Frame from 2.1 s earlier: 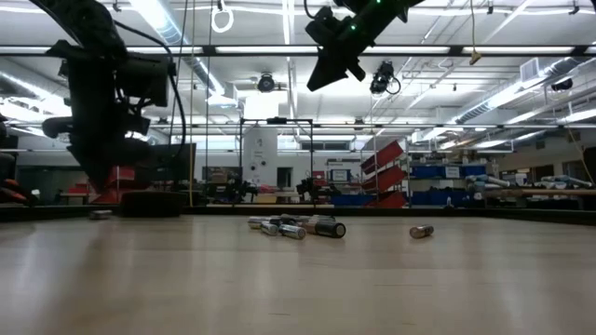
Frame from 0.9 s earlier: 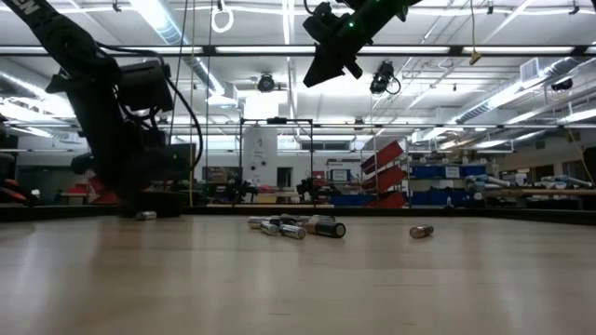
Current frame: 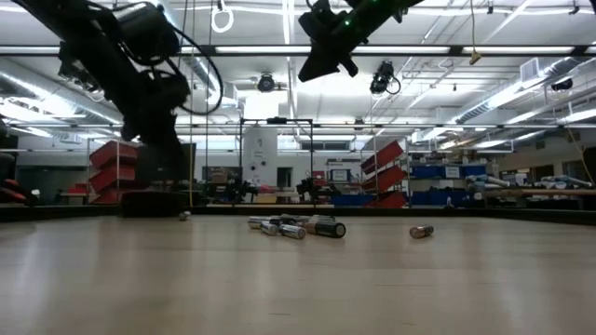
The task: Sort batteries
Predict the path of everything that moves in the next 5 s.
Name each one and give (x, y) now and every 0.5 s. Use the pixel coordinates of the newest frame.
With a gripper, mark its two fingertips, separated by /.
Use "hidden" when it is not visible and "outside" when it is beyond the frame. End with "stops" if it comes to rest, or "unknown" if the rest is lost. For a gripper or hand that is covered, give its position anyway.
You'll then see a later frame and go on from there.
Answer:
silver battery: (184, 216) (208, 216) (235, 216) (260, 217) (282, 217) (304, 218) (279, 186) (255, 154) (205, 89) (197, 82) (196, 81)
robot's left gripper: (183, 161)/(183, 161) (190, 78)/(190, 78) (172, 39)/(172, 39) (170, 45)/(170, 45) (169, 48)/(169, 48) (169, 50)/(169, 50) (170, 58)/(170, 58) (168, 59)/(168, 59) (178, 108)/(174, 102) (195, 87)/(186, 74) (201, 82)/(195, 72)
robot's right gripper: (298, 77)/(300, 78) (291, 65)/(292, 66) (265, 124)/(267, 125) (259, 193)/(267, 195) (284, 210)/(299, 211) (295, 219)/(309, 218) (301, 227)/(305, 227) (273, 178)/(275, 178) (204, 92)/(205, 93) (199, 81)/(201, 83) (200, 82)/(201, 83)

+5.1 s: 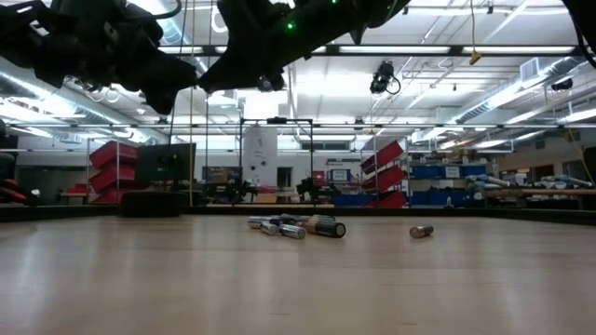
silver battery: (197, 81) (197, 81) (183, 56) hidden hidden hidden hidden hidden hidden hidden hidden
robot's left gripper: (200, 81)/(196, 73) (200, 77)/(199, 75) (182, 55)/(180, 53) (113, 3)/(110, 0) outside outside outside (110, 63)/(100, 65) (117, 59)/(112, 58) (120, 78)/(114, 76) (122, 75)/(117, 71)
robot's right gripper: (200, 82)/(202, 83) (200, 84)/(204, 87) (247, 59)/(251, 66) (278, 73)/(281, 80) (286, 109)/(290, 115) (273, 93)/(277, 100) (279, 100)/(283, 107) (290, 116)/(295, 121) (269, 148)/(274, 151) (257, 181)/(263, 180) (269, 222)/(275, 219)

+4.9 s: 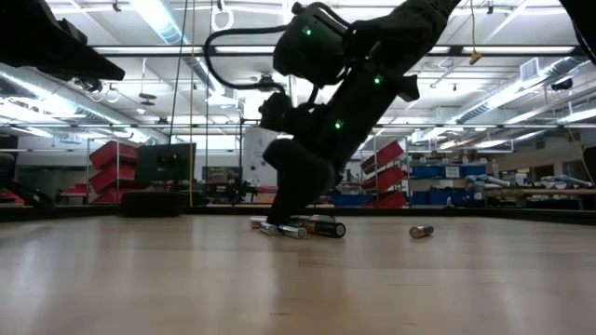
silver battery: (266, 222) (269, 222) (269, 222) (266, 220) (259, 208) (218, 107) (198, 70) (197, 59) (195, 32) (194, 16) hidden
robot's left gripper: (122, 75)/(116, 72) (123, 74)/(117, 71) (123, 74)/(117, 70) (123, 71)/(117, 67) (122, 66)/(116, 60) (157, 92)/(154, 87) (192, 65)/(190, 57) (194, 60)/(191, 53) (193, 58)/(192, 56) outside outside
robot's right gripper: (270, 224)/(275, 221) (276, 229)/(281, 227) (275, 230)/(282, 227) (277, 229)/(278, 229) (266, 207)/(268, 206) (219, 102)/(220, 102) (207, 70)/(208, 71) (207, 70)/(208, 70) (206, 69)/(208, 70) (249, 48)/(252, 53) (269, 65)/(271, 69)

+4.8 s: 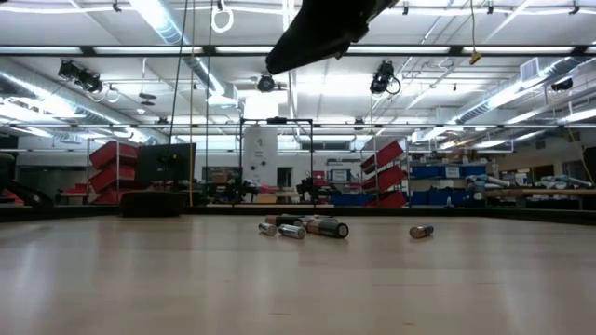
silver battery with black end: (267, 229) (267, 229) (267, 229) (267, 229) (267, 229) (267, 229) (267, 229) (267, 229) (263, 229) (250, 210) (204, 117)
silver battery: (292, 232) (292, 232) (292, 232) (292, 232) (292, 232) (292, 232) (292, 232) (296, 232) (309, 231) stops
robot's left gripper: outside outside outside outside (42, 88)/(12, 86) (104, 64)/(91, 66) (103, 92)/(93, 95) (103, 98)/(94, 102) (107, 95)/(98, 98) (112, 81)/(103, 82) (145, 69)/(136, 70)
robot's right gripper: (270, 63)/(271, 67) (267, 63)/(269, 67) (267, 63)/(269, 67) (277, 90)/(281, 95) (254, 158)/(263, 160) (262, 205)/(273, 203) (256, 210)/(268, 208) (257, 222)/(268, 219) (260, 236)/(268, 233) (256, 231)/(256, 231) (225, 132)/(225, 132)

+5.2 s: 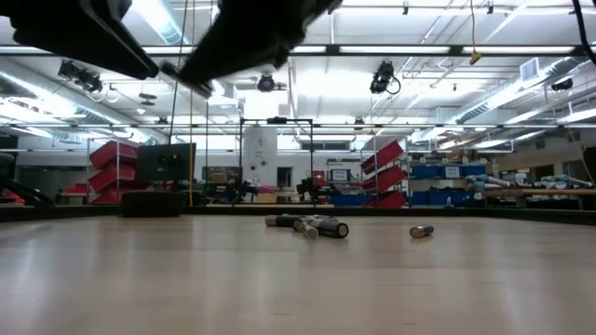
silver battery with black end: (185, 79) (168, 47) (158, 228) (245, 223) (261, 223) (257, 225) (237, 201) (246, 226) (280, 250) (342, 243) (380, 238)
robot's left gripper: (158, 74)/(150, 76) (163, 61)/(152, 61) (162, 65)/(153, 68) (162, 27)/(157, 28) (161, 28)/(156, 29) (161, 29)/(155, 29) (133, 74)/(121, 71) (87, 32)/(62, 19) (81, 38)/(59, 27) (99, 35)/(80, 27) (94, 36)/(74, 27)
robot's right gripper: (189, 78)/(189, 78) (169, 49)/(169, 49) (176, 103)/(176, 103) (227, 214)/(232, 214) (246, 228)/(256, 226) (252, 232)/(253, 232) (237, 201)/(237, 201) (230, 191)/(231, 191) (249, 201)/(248, 201) (358, 176)/(358, 176) (392, 213)/(394, 211)

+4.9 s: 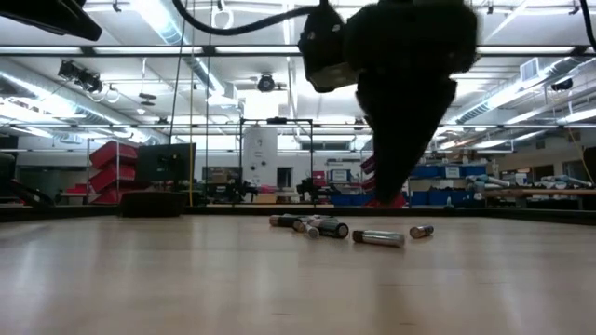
silver battery with black end: (378, 238) (386, 237) (393, 236) (350, 192) (249, 103) (224, 81) (223, 78) (223, 78) (184, 69) (31, 42) hidden
robot's left gripper: (96, 35)/(77, 27) (92, 36)/(72, 27) (99, 32)/(79, 23) (136, 58)/(122, 48) (168, 80)/(157, 71) (211, 62)/(204, 50) (220, 70)/(214, 58) (218, 66)/(216, 62) (210, 57)/(210, 56) outside outside
robot's right gripper: (388, 203)/(389, 203) (407, 258)/(411, 250) (405, 262)/(405, 261) (356, 190)/(356, 190) (243, 103)/(243, 103) (223, 76)/(223, 76) (221, 73)/(221, 73) (221, 73)/(221, 73) (220, 63)/(223, 71) (253, 43)/(257, 54) (251, 45)/(255, 56)

